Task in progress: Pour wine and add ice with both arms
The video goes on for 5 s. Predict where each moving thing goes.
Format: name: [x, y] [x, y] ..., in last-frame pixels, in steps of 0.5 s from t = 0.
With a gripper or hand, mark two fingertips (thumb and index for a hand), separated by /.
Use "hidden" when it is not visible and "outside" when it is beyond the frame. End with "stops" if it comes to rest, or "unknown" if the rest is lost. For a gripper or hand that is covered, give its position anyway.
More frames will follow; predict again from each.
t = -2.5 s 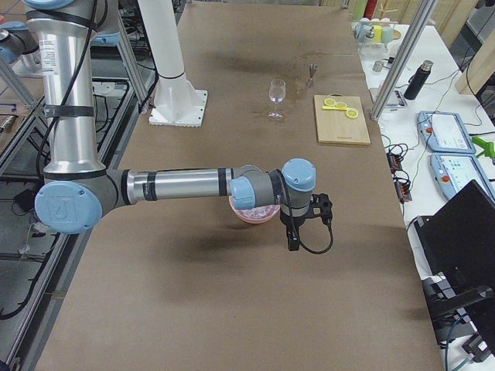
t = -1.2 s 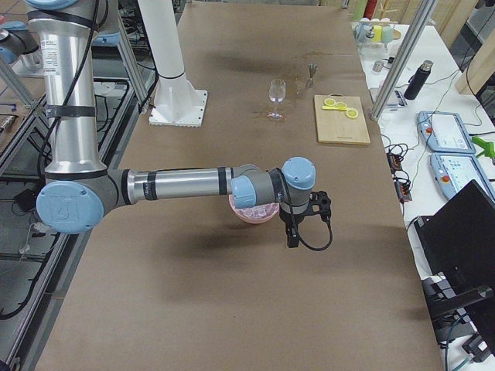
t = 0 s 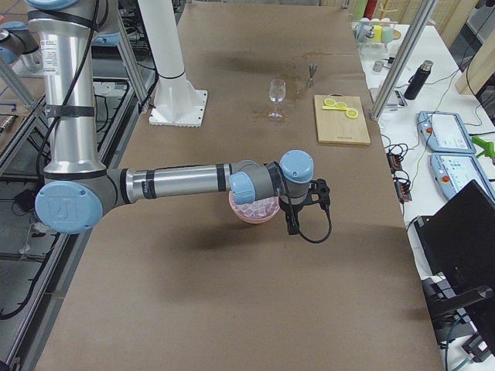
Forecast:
robot's left gripper: outside [287, 1]/[281, 6] [296, 16]/[289, 23] [303, 37]/[295, 44] [301, 52]/[293, 60] [303, 61]/[295, 69] [306, 61]/[299, 69] [308, 62]/[302, 71] [310, 63]/[305, 72] [312, 64]/[307, 74] [314, 66]/[311, 76]

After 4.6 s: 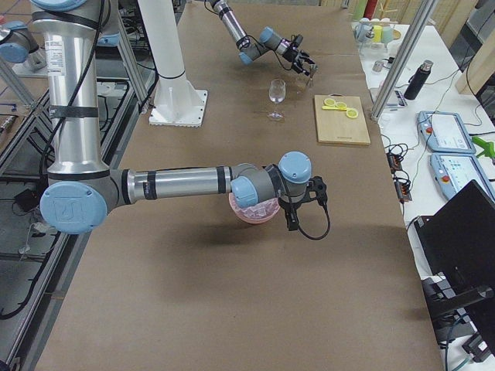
metal jigger: [312, 75] [312, 75] [312, 75] [312, 75] [312, 75] [312, 71] [312, 66] [312, 61] [310, 57] [305, 54] [298, 55]
robot's left gripper: [312, 65]/[307, 74] [315, 66]/[311, 76] [316, 67]/[312, 77] [316, 69]/[313, 78] [317, 72]/[315, 77] [316, 74]/[315, 76] [317, 71]/[316, 73] [317, 64]/[316, 65] [316, 61]/[314, 62] [309, 60]/[307, 61] [301, 59]/[299, 62]

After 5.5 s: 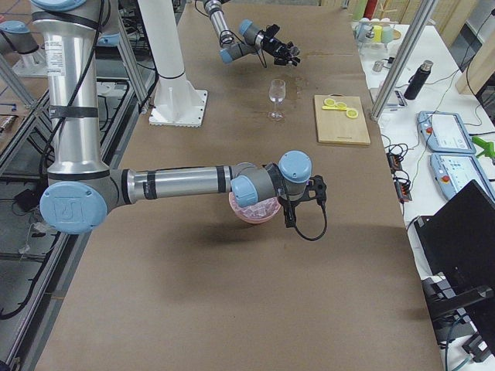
metal jigger: [291, 55] [286, 59] [281, 63] [279, 65] [278, 65] [278, 66] [279, 66] [281, 66] [282, 61] [291, 47] [299, 32]
robot's left gripper: [298, 63]/[295, 66] [296, 68]/[294, 71] [290, 72]/[287, 75] [287, 74]/[284, 78] [287, 70]/[284, 74] [287, 70]/[285, 73] [289, 69]/[287, 72] [290, 69]/[288, 71] [291, 64]/[289, 68] [301, 52]/[299, 56] [305, 39]/[304, 42]

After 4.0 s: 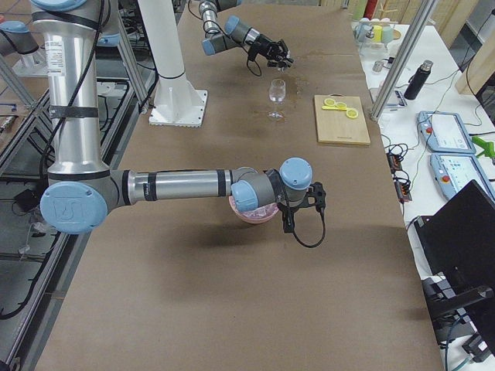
metal jigger: [282, 61] [291, 47] [300, 32] [306, 20] [306, 17] [311, 17] [310, 22] [310, 28] [310, 32] [311, 35] [312, 37]
robot's left gripper: [291, 64]/[289, 67] [301, 52]/[299, 56] [305, 38]/[304, 41] [308, 22]/[308, 24] [310, 16]/[310, 17] [314, 18]/[314, 20] [312, 29]/[313, 30] [312, 31]/[312, 33] stops
robot's right gripper: [284, 204]/[286, 228] [285, 204]/[287, 228] [288, 202]/[291, 226] [295, 198]/[300, 221] [297, 195]/[302, 219] [297, 195]/[302, 218] [297, 194]/[302, 217] stops

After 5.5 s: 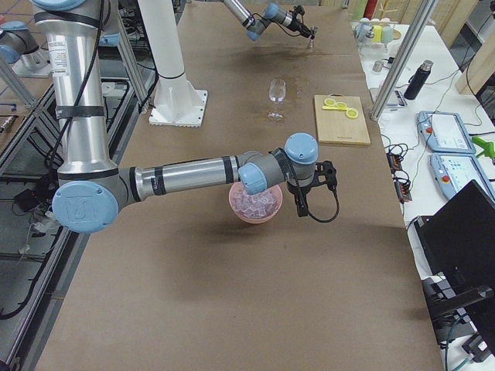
clear ice cube: [261, 207] [261, 207] [261, 207] [261, 207] [261, 207] [261, 207] [261, 207] [262, 205] [270, 183] [278, 161] [286, 137]
robot's left gripper: [310, 32]/[311, 36] [303, 27]/[305, 34] [300, 16]/[300, 22] outside/[298, 8] outside/[289, 2] outside/[287, 3] stops
robot's right gripper: [296, 190]/[301, 214] [296, 190]/[301, 213] [298, 188]/[303, 211] [298, 183]/[304, 205] [274, 178]/[279, 199] [259, 183]/[265, 203] [255, 192]/[261, 209] [255, 195]/[260, 209] [254, 199]/[255, 203] [259, 181]/[261, 185] [284, 126]/[285, 130]

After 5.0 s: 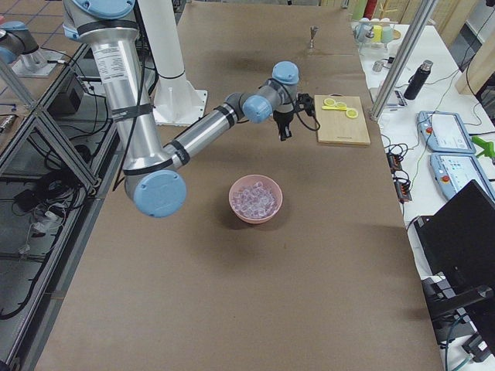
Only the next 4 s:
clear ice cube: [286, 139] [283, 94] [281, 82] [279, 92] [277, 98] stops
human hand: outside outside outside outside outside outside [59, 263]/[63, 267] [84, 191]/[87, 196] [111, 113]/[115, 118]
robot's left gripper: outside/[287, 3] outside/[286, 3] outside/[286, 4] outside/[286, 4] outside/[286, 4] outside/[283, 3] outside outside outside
robot's right gripper: [284, 128]/[285, 132] [282, 83]/[282, 87] [281, 74]/[281, 78] [280, 71]/[281, 81] [294, 90]/[295, 106] [309, 138]/[316, 157] [305, 189]/[312, 211] [297, 211]/[302, 235] [294, 221]/[298, 246]

